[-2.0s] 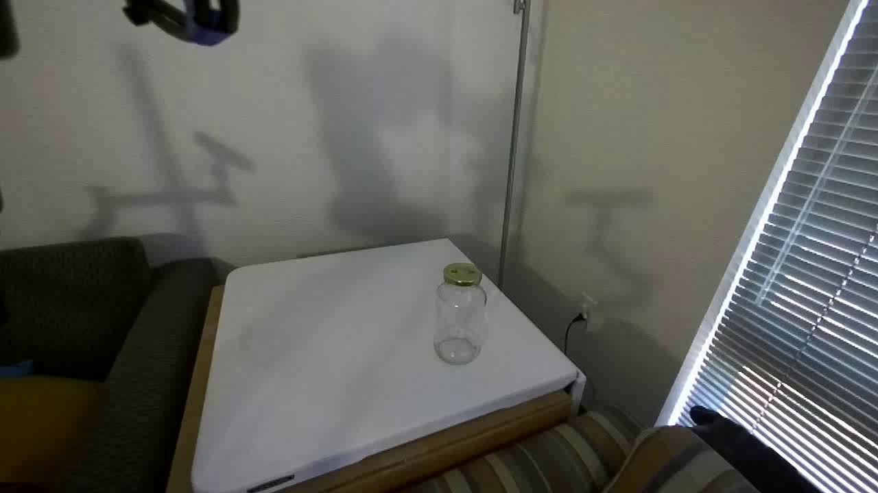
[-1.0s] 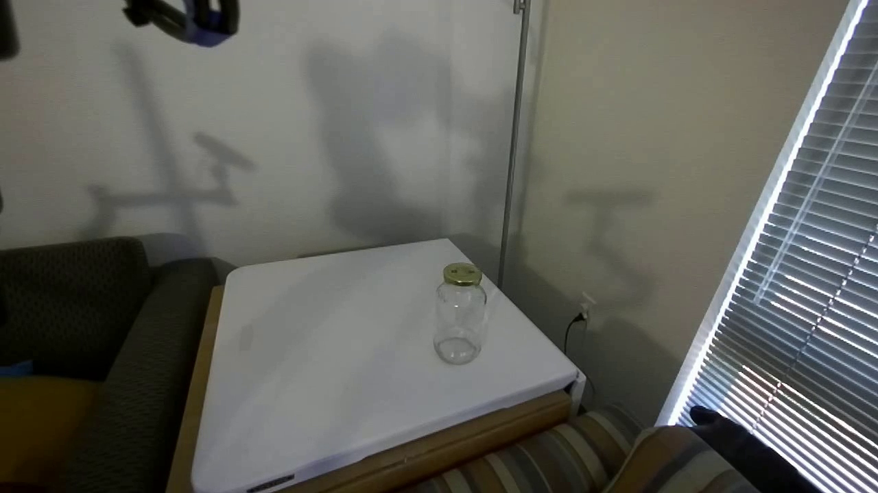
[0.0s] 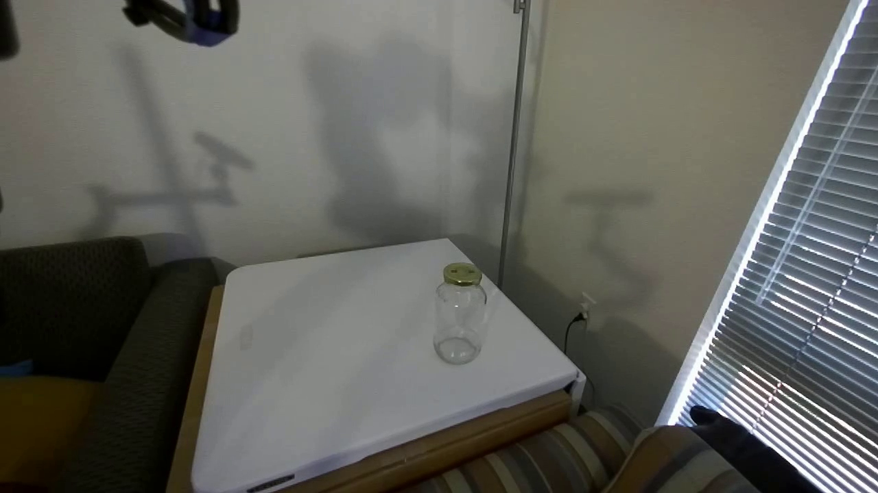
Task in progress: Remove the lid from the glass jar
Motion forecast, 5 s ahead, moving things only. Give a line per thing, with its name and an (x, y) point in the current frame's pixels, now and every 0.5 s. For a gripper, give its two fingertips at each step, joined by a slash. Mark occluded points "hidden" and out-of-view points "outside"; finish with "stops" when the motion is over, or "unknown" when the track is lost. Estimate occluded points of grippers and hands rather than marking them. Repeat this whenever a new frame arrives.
gripper: outside outside outside (109, 367)/(78, 303) (218, 311)/(167, 272) (226, 306)/(175, 269) (299, 252)/(240, 231) (378, 205)/(327, 197) (373, 217)/(321, 209) (389, 240)/(333, 226) (394, 263)/(340, 243)

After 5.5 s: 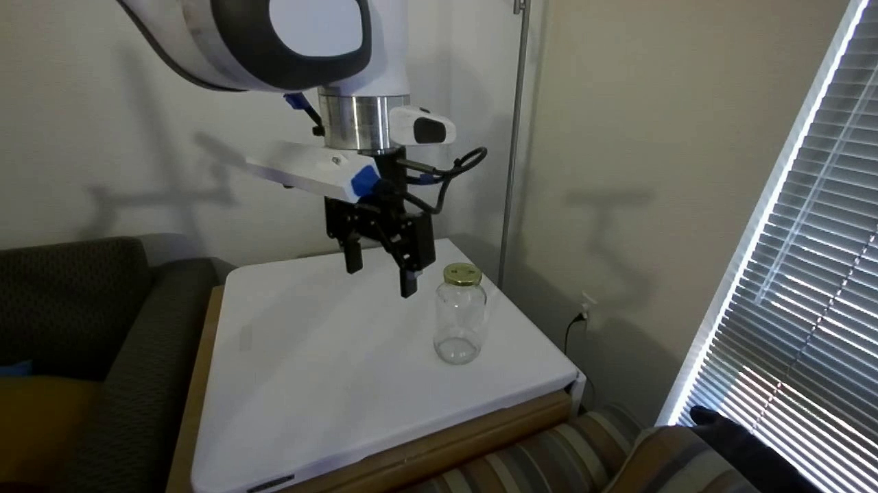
gripper: (408, 290)/(357, 271) (416, 286)/(367, 266) (417, 285)/(368, 265) (413, 269)/(365, 250) (415, 257)/(369, 238) (414, 258)/(369, 238) (412, 257)/(366, 237) (425, 221)/(377, 204) (445, 179)/(395, 165) (440, 193)/(393, 177) (452, 214)/(406, 196)

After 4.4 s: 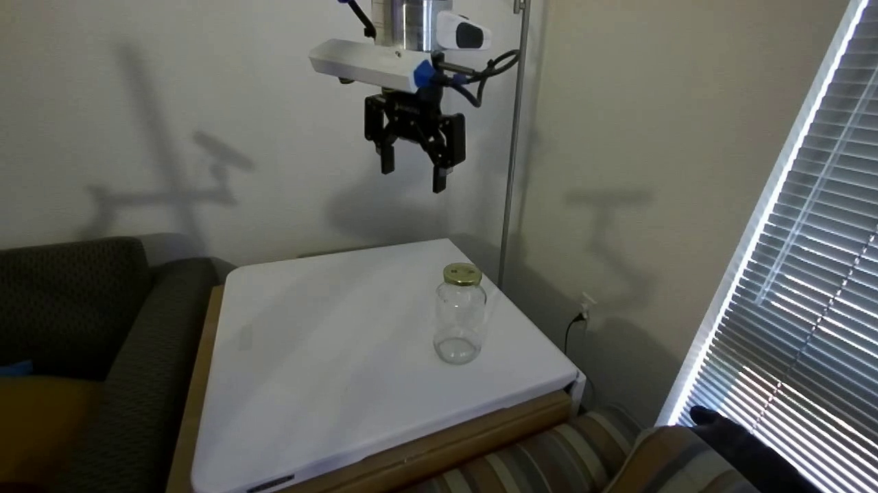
gripper: (439, 189)/(391, 173) (449, 211)/(403, 194) (453, 210)/(408, 193) (443, 201)/(398, 185) (463, 231)/(420, 213) (483, 252)/(439, 235) (489, 262)/(445, 246) (487, 268)/(443, 250) (485, 269)/(441, 251) (480, 273)/(437, 255) (466, 298)/(426, 279)

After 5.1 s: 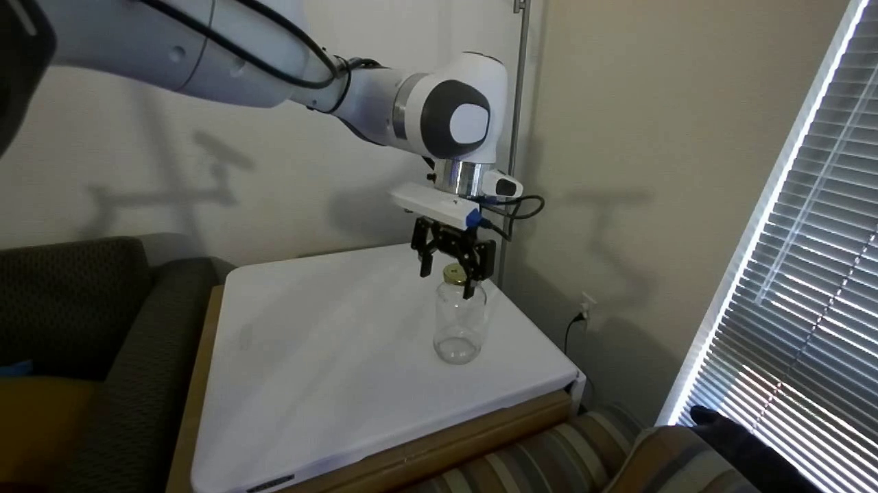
gripper: (467, 297)/(427, 278) (473, 284)/(433, 268) (478, 288)/(438, 272) (479, 291)/(439, 274) (482, 294)/(443, 277) (483, 290)/(443, 273) (482, 287)/(444, 271) (478, 287)/(448, 274) (478, 285)/(448, 273) (479, 280)/(449, 268) (479, 271)/(449, 260)

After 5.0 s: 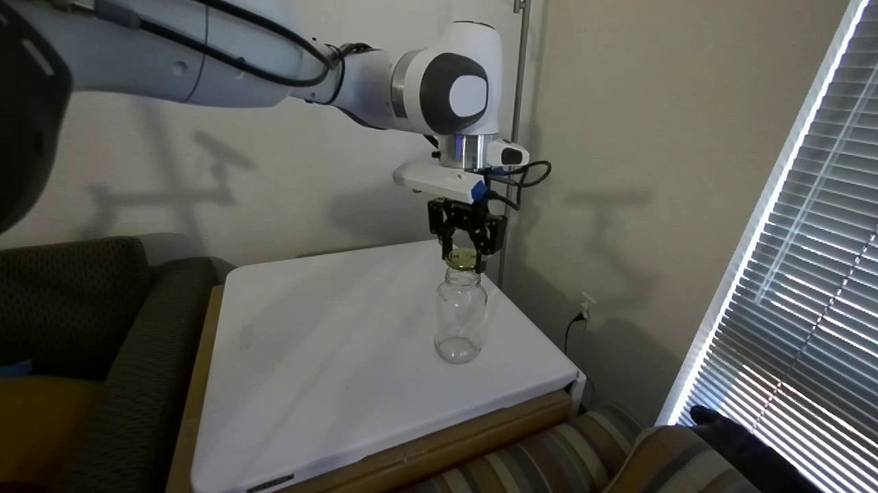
gold jar lid: (462, 259) (455, 246) (432, 240) (406, 239) (387, 242) (378, 261) (374, 282) (377, 290) (374, 306) (372, 314) (374, 314)
gripper: (479, 271)/(449, 260) (473, 255)/(442, 247) (450, 247)/(421, 241) (423, 248)/(392, 242) (403, 249)/(373, 244) (391, 269)/(363, 263) (389, 289)/(363, 282) (392, 297)/(366, 290) (388, 314)/(363, 306) (387, 321)/(362, 312) (390, 322)/(360, 311)

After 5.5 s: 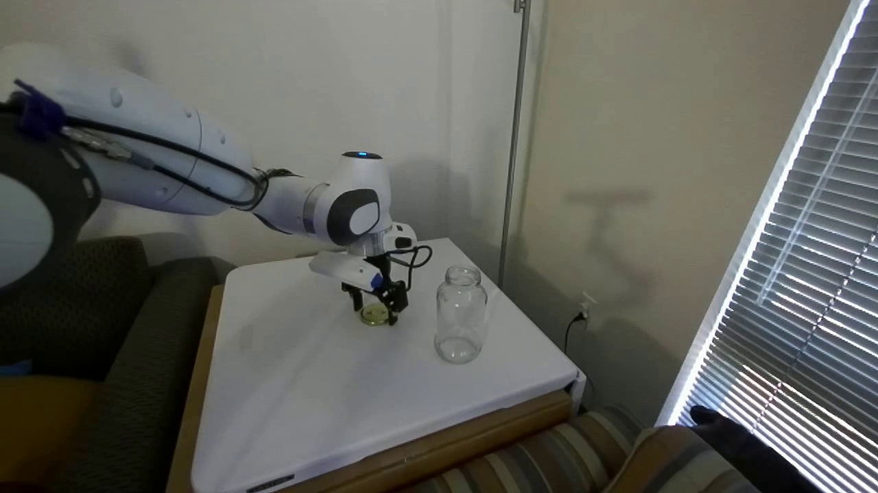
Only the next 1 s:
gripper: (392, 321)/(360, 310) (389, 309)/(356, 297) (376, 285)/(341, 274)

